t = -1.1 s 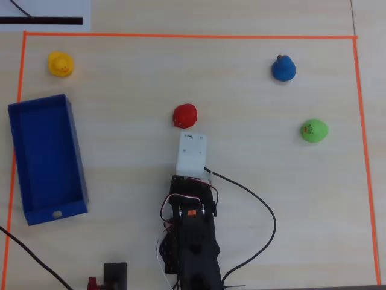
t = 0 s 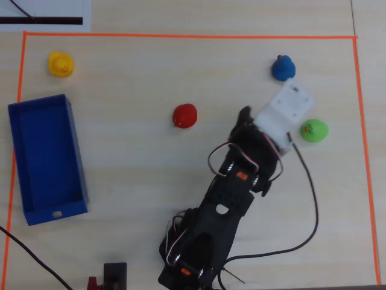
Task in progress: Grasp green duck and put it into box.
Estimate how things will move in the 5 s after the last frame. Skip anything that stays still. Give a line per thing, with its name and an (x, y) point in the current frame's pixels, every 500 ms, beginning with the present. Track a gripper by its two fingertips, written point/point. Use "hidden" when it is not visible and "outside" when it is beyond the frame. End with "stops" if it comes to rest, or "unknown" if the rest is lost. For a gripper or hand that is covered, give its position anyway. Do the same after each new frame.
green rubber duck: (314, 130) (314, 130) (314, 130) (314, 130) (314, 130) (306, 118) (296, 103) (218, 114) (95, 144) (51, 160) (47, 166)
gripper: (277, 118)/(265, 106) (377, 131)/(366, 109) (345, 146)/(331, 125) (327, 137)/(314, 117) (329, 136)/(317, 116) (321, 137)/(309, 120) (315, 127)/(313, 123) (189, 103)/(186, 100) (83, 158)/(79, 158) (49, 163)/(45, 163) (80, 141)/(43, 140)

